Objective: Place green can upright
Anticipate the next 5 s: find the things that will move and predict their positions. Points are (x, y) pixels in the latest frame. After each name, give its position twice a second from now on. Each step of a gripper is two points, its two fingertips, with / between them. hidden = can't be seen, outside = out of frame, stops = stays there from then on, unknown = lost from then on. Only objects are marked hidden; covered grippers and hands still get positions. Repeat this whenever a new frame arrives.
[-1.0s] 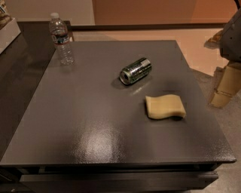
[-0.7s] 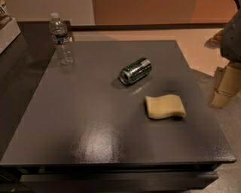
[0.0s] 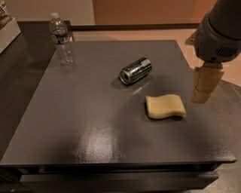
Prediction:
green can: (136, 71) (136, 71) (136, 71) (136, 71) (136, 71) (136, 71) (136, 71) (135, 72) (134, 69) (130, 65) (124, 63)
robot gripper: (197, 104)/(186, 43) (183, 94)/(167, 41) (168, 84)/(148, 39) (159, 82)/(134, 40) (153, 83)/(124, 44) (151, 86)/(121, 52) (150, 88)/(122, 61) (143, 83)/(126, 65) (138, 78)/(126, 63) (133, 74)/(123, 58) (125, 73)/(118, 55)

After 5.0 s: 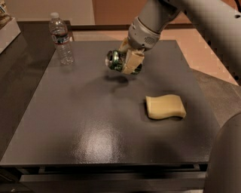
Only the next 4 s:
green can: (124, 63) (119, 62) (115, 61) (112, 61) (111, 62) (111, 63) (112, 64) (114, 66) (116, 68)
robot gripper: (125, 73)/(118, 55) (119, 72)/(115, 54) (113, 70)/(111, 54) (109, 70)/(109, 54) (107, 70)/(108, 55) (106, 70)/(108, 56) (108, 73)/(109, 55) (111, 78)/(111, 54) (115, 83)/(114, 54)

